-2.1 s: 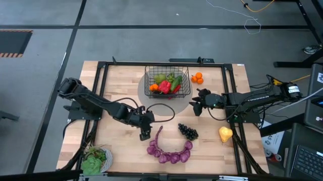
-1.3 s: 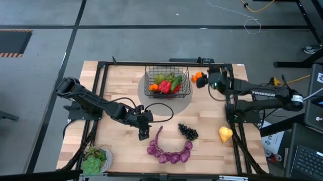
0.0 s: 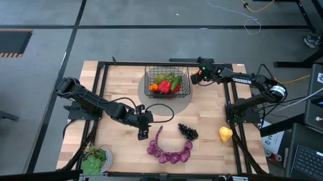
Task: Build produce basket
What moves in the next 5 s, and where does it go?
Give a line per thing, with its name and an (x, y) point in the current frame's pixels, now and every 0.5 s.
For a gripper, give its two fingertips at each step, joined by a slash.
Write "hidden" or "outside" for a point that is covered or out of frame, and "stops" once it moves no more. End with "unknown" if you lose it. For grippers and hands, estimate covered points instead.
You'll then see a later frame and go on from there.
cluster of oranges: (197, 78) (197, 77) (196, 76) (196, 76) (199, 69) (195, 64) (186, 67) (180, 74) (177, 87) stops
robot's right gripper: (196, 76)/(201, 75) (195, 78)/(203, 76) (193, 79)/(200, 77) (195, 79)/(199, 78) (199, 75)/(204, 74) (196, 68)/(199, 66) (185, 70)/(187, 67) (182, 73)/(184, 68) (189, 96)/(185, 91) (205, 123)/(209, 119) (218, 126)/(226, 121)

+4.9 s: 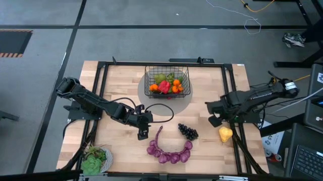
yellow pear: (226, 134) (226, 134) (227, 136) (228, 138) (226, 136) (216, 127) (200, 107) (194, 94) (188, 80) (182, 70) (178, 71)
robot's right gripper: (218, 126)/(226, 121) (221, 130)/(230, 126) (223, 136)/(233, 131) (223, 138)/(233, 133) (224, 137)/(231, 133) (214, 129)/(220, 125) (197, 108)/(202, 102) (191, 77)/(198, 72) (181, 76)/(187, 70) (183, 74)/(189, 69) (178, 75)/(183, 70)

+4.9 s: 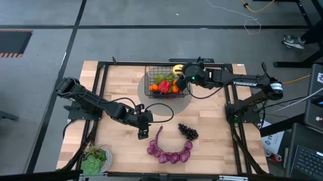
yellow pear: (179, 70) (177, 72) (175, 78) (174, 82) stops
bunch of black grapes: (188, 132) (188, 132) (188, 132) (188, 132) (188, 132) (188, 132) (188, 132) (188, 132) (189, 131) (190, 125) (187, 108)
robot's right gripper: (179, 75)/(184, 69) (176, 78)/(181, 73) (176, 78)/(182, 71) (177, 81)/(184, 74) (181, 106)/(187, 98) (189, 132)/(193, 122) (188, 137)/(192, 129) (184, 135)/(190, 128) (186, 130)/(188, 127) (192, 124)/(193, 121) (190, 100)/(192, 98)

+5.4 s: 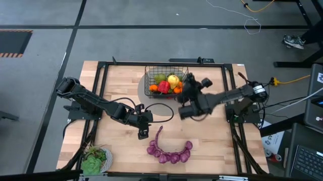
bunch of black grapes: (185, 94) (173, 74) (165, 67) (159, 72) (153, 83) (152, 86) stops
robot's right gripper: (189, 80)/(192, 78) (179, 75)/(181, 72) (161, 75)/(163, 72) (157, 73)/(162, 67) (160, 72)/(166, 64) (186, 80)/(194, 73) (196, 102)/(203, 94) (203, 117)/(206, 106) (203, 117)/(206, 107) (206, 121)/(203, 110) (207, 115)/(204, 104)

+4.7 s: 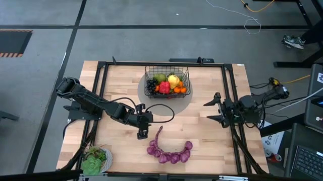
robot's left gripper: (152, 121)/(152, 125) (152, 121)/(152, 125) (152, 121)/(152, 125) (155, 122)/(155, 126) (158, 122)/(159, 125) (172, 133)/(172, 137) (171, 141)/(172, 145) (157, 139)/(160, 142) (157, 139)/(160, 141) (157, 134)/(161, 136) (150, 137)/(154, 138)

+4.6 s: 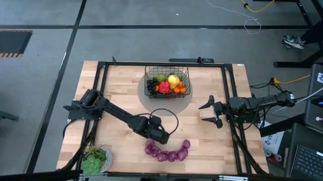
string of purple onions: (167, 148) (167, 149) (166, 150) (165, 151) (167, 150) (174, 140) (183, 125) (181, 88) (173, 76) (168, 79) (168, 82)
robot's left gripper: (157, 133)/(160, 135) (150, 138)/(154, 140) (151, 142)/(155, 143) (154, 138)/(157, 140) (157, 136)/(157, 137) (168, 123)/(169, 123) (184, 105)/(184, 106) (180, 69)/(181, 69) (172, 53)/(172, 53) (168, 59)/(168, 59) (164, 64)/(165, 64)

